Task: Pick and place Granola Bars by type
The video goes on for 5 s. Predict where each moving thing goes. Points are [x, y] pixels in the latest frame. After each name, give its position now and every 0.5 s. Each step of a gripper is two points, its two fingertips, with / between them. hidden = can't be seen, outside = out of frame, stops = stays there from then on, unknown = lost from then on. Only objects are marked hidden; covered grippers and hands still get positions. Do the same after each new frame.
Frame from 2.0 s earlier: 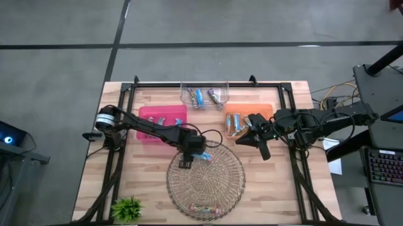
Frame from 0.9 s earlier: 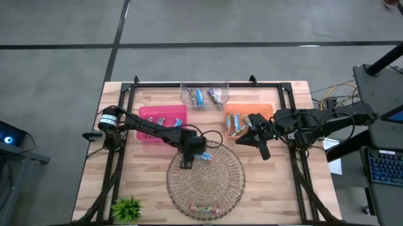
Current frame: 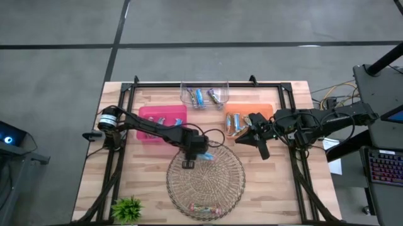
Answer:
blue granola bar: [202, 155] [207, 154] [205, 144] [193, 133] [182, 122] [171, 123] [169, 124] stops
robot's left gripper: [195, 153]/[194, 156] [199, 151]/[198, 155] [198, 142]/[197, 146] [192, 132]/[192, 136] [175, 122]/[177, 125] [165, 126]/[169, 126] [170, 125]/[173, 125] [167, 127]/[170, 127] [167, 127]/[172, 127] [167, 128]/[173, 128] [170, 129]/[170, 129]

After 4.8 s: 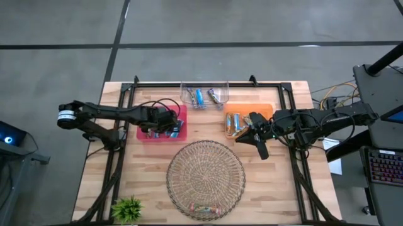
robot's left gripper: [168, 129]/[172, 129] [177, 125]/[177, 125] [190, 110]/[190, 110] [194, 118]/[194, 118] [186, 125]/[186, 125] [172, 127]/[172, 127] [164, 126]/[164, 126] [162, 130]/[162, 130] stops
robot's right gripper: [235, 140]/[235, 140] [235, 141]/[235, 141] [235, 141]/[235, 141] [237, 144]/[237, 144] [237, 147]/[237, 147] [226, 157]/[226, 157] [219, 190]/[219, 190] [211, 208]/[211, 205] [211, 212]/[210, 200] [209, 214]/[210, 201] [211, 216]/[211, 205]

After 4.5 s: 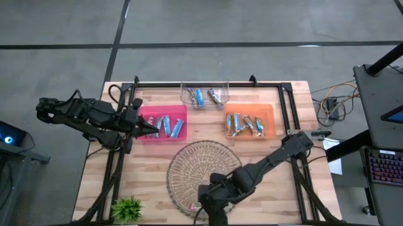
pink and blue granola bar: [205, 209] [205, 209] [205, 209] [205, 209] [205, 209] [205, 209] [206, 211] [206, 210] [203, 205] [195, 186] [188, 156]
robot's left gripper: [158, 131]/[158, 131] [159, 130]/[159, 130] [159, 128]/[159, 128] [158, 126]/[158, 126] [158, 126]/[158, 126] [158, 126]/[158, 126] [158, 126]/[158, 126] [158, 126]/[158, 126] [158, 126]/[158, 126] [158, 126]/[158, 126] [154, 118]/[154, 118]
robot's right gripper: [209, 214]/[210, 201] [211, 216]/[211, 205] [211, 215]/[211, 205] [211, 214]/[212, 203] [212, 212]/[213, 202] [213, 211]/[214, 202] [212, 210]/[213, 205] [209, 212]/[209, 209] [210, 208]/[210, 205] [204, 191]/[204, 189] [195, 160]/[196, 158]

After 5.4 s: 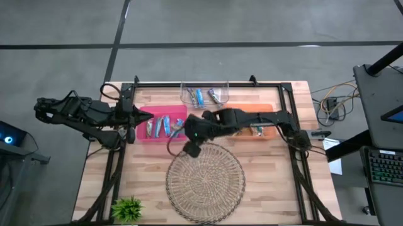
pink and blue granola bar: [183, 132] [180, 117] [176, 105] [166, 102] [170, 111] [171, 120] [173, 119] [180, 123] [183, 125] stops
robot's left gripper: [153, 116]/[153, 116] [146, 109]/[146, 109] [135, 109]/[135, 109] [134, 114]/[134, 114] stops
robot's right gripper: [191, 138]/[192, 136] [188, 120]/[189, 119] [183, 109]/[184, 108] [171, 109]/[172, 109] [171, 117]/[172, 117] [170, 124]/[172, 124] [170, 122]/[173, 123] [169, 122]/[174, 123] [169, 123]/[174, 124] [170, 130]/[170, 130] [173, 120]/[173, 120]

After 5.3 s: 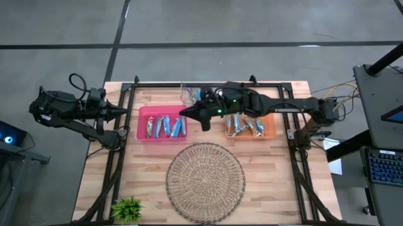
robot's left gripper: [134, 114]/[134, 114] [141, 113]/[141, 113] [152, 122]/[152, 122] [147, 119]/[147, 119] [152, 128]/[152, 128] [155, 127]/[155, 127] [156, 131]/[156, 131] [157, 132]/[157, 132] [161, 135]/[161, 135] stops
robot's right gripper: [180, 113]/[180, 113] [183, 113]/[183, 113] [194, 126]/[194, 126] [211, 126]/[211, 126] [229, 133]/[229, 133] [239, 136]/[239, 136] [239, 138]/[239, 138] [247, 140]/[247, 140] [254, 141]/[254, 141] [257, 143]/[257, 143] [258, 143]/[258, 143]

